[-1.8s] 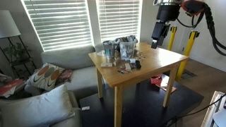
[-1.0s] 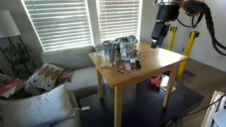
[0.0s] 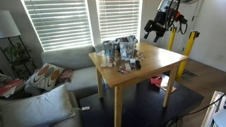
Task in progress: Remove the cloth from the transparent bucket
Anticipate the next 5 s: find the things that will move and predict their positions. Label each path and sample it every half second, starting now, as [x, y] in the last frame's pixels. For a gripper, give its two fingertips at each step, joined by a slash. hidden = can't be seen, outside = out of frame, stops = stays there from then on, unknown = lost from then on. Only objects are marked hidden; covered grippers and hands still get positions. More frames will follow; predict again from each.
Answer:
grey and white striped cloth: [125, 46] [125, 46] [125, 46] [125, 45] [125, 45] [125, 45] [128, 46] [132, 46] [135, 47] [135, 48] [135, 42]
transparent plastic bucket: [127, 50] [127, 50] [127, 50] [127, 50] [127, 50] [127, 50] [131, 51] [135, 51] [140, 51] [138, 51] [136, 49]
gripper: [155, 42]/[146, 39] [152, 41]/[142, 36] [145, 37]/[137, 29] [139, 43]/[131, 34] [132, 45]/[125, 37] [126, 45]/[123, 41] [124, 37]/[123, 37] [127, 24]/[127, 24] [130, 35]/[130, 34] [131, 39]/[130, 39] [131, 29]/[131, 28]

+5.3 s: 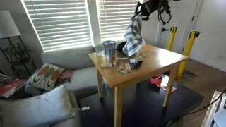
grey and white striped cloth: [134, 38] [134, 35] [133, 32] [132, 27] [132, 21] [134, 17] [139, 12] [143, 9] [142, 14] [138, 23] [145, 29]
gripper: [132, 21]/[132, 20] [134, 13]/[134, 13] [136, 5]/[136, 5] outside outside outside outside outside outside outside [148, 7]/[148, 7]

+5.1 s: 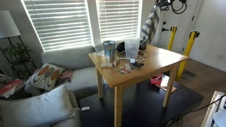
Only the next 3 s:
grey and white striped cloth: [147, 31] [149, 36] [147, 42] [146, 43] [145, 44] [145, 45] [145, 46]
gripper: [153, 13]/[153, 12] [152, 19]/[152, 19] [144, 32]/[144, 32] [141, 37]/[140, 36] [144, 27]/[139, 22] [157, 16]/[151, 8] [159, 11]/[153, 5]

